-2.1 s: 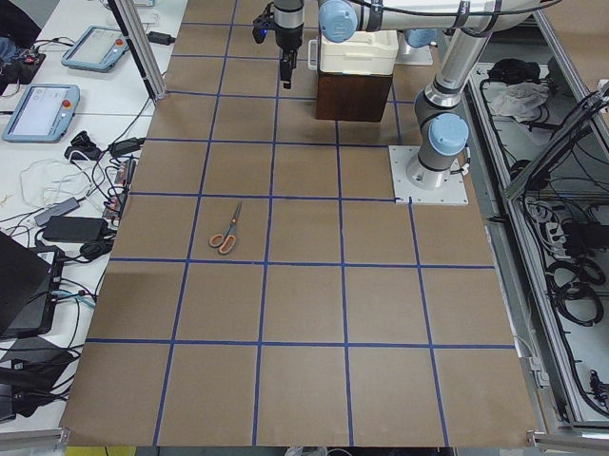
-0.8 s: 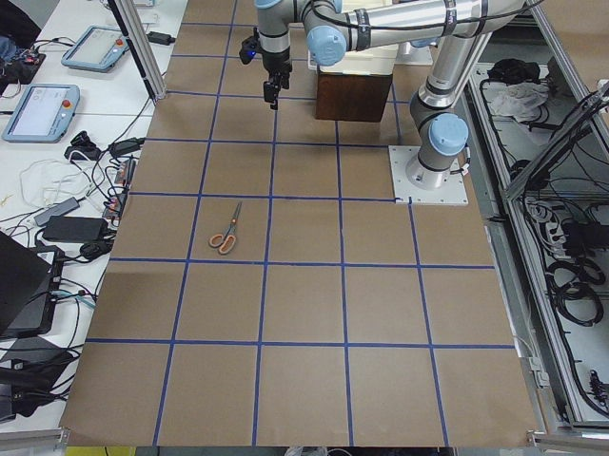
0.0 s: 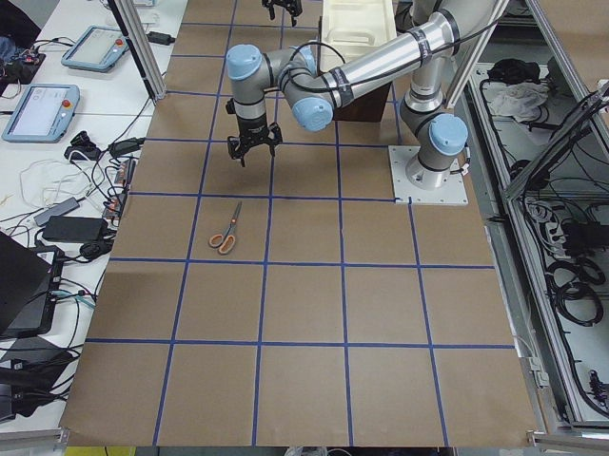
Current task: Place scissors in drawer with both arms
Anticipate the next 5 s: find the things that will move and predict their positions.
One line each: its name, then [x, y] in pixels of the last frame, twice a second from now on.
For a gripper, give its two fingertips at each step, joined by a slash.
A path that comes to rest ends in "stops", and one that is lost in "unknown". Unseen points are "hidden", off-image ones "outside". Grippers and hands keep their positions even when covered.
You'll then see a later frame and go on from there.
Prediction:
orange-handled scissors: [226, 232] [226, 232] [226, 232] [226, 232] [226, 232] [226, 232] [227, 232] [228, 232] [228, 229] [228, 208] [227, 188]
robot's left gripper: [245, 165]/[272, 155] [234, 192]/[263, 191] [225, 208]/[252, 213] [220, 216]/[246, 222] [222, 222]/[247, 227] [224, 224]/[248, 229] [225, 228]/[248, 232] [229, 231]/[245, 234] [230, 226]/[239, 228] [229, 212]/[237, 214] [229, 185]/[238, 187]
robot's right gripper: [292, 27]/[273, 21] [297, 35]/[276, 33] [298, 37]/[277, 36] [302, 39]/[280, 40] [305, 42]/[283, 44] [305, 43]/[283, 47] [306, 46]/[285, 52] [309, 48]/[288, 54] [309, 49]/[288, 56] [311, 51]/[290, 58] [313, 53]/[292, 60]

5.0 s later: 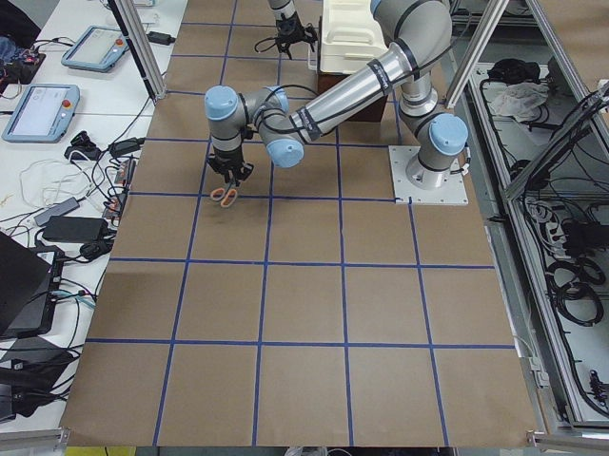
orange-handled scissors: [227, 186] [229, 174] stops
wooden drawer with white handle: [339, 62] [339, 62] [339, 62] [339, 62] [339, 62] [338, 62] [336, 62] [331, 62] [326, 62] [321, 62] [315, 62]
robot's left gripper: [229, 183]/[238, 185] [232, 167]/[241, 169] [233, 168]/[242, 171] [234, 169]/[243, 172] stops
robot's right gripper: [313, 53]/[292, 60] [313, 54]/[293, 61] [314, 55]/[294, 62] [315, 58]/[294, 64] [314, 58]/[294, 65] [313, 59]/[293, 65] [308, 58]/[287, 64] [302, 59]/[281, 65] [299, 60]/[278, 65] [293, 60]/[271, 64] [285, 60]/[264, 64]

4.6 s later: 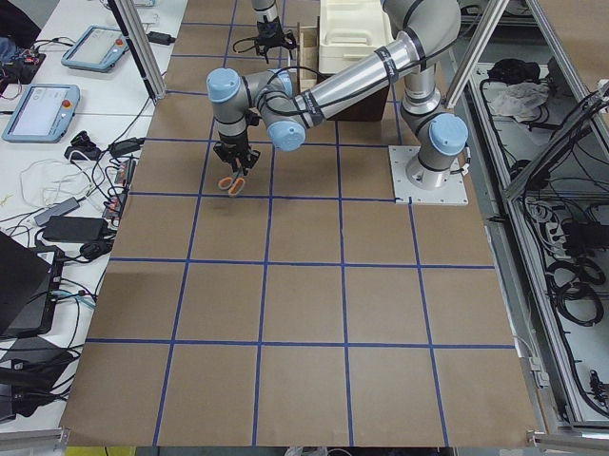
orange-handled scissors: [234, 174] [234, 174] [234, 174] [234, 174] [235, 174] [235, 174] [235, 172] [237, 161] [239, 149] [248, 114] [262, 86]
wooden drawer with white handle: [320, 62] [313, 62] [307, 62] [302, 62] [299, 62] stops
robot's left gripper: [237, 172]/[246, 174] [237, 172]/[246, 175] [237, 173]/[246, 175] [237, 173]/[246, 175] [237, 173]/[246, 175] [237, 173]/[246, 175] [238, 173]/[247, 175] [238, 168]/[247, 170] [240, 149]/[249, 151] [246, 115]/[255, 116] [261, 81]/[270, 82]
robot's right gripper: [291, 60]/[270, 65] [283, 59]/[262, 63] [277, 60]/[256, 63] [272, 61]/[250, 63] [269, 61]/[247, 63] [266, 61]/[245, 62] [265, 60]/[243, 61] [263, 57]/[241, 58] [261, 31]/[239, 29] [266, 8]/[245, 1] outside

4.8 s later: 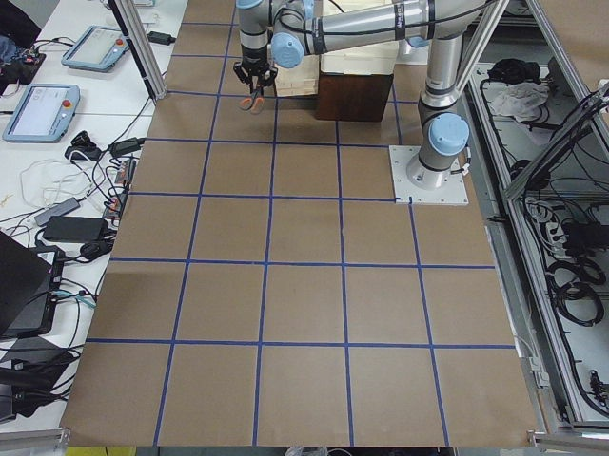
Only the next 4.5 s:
orange-handled scissors: [254, 94] [271, 77] [287, 60] [289, 65] [292, 70] stops
robot's left gripper: [253, 94]/[262, 95] [270, 71]/[278, 72] [284, 59]/[292, 60] [293, 56]/[301, 57] [293, 59]/[301, 60] [291, 59]/[302, 60] [279, 53]/[295, 52] [256, 60]/[272, 50] [270, 73]/[275, 55] [278, 82]/[281, 64]

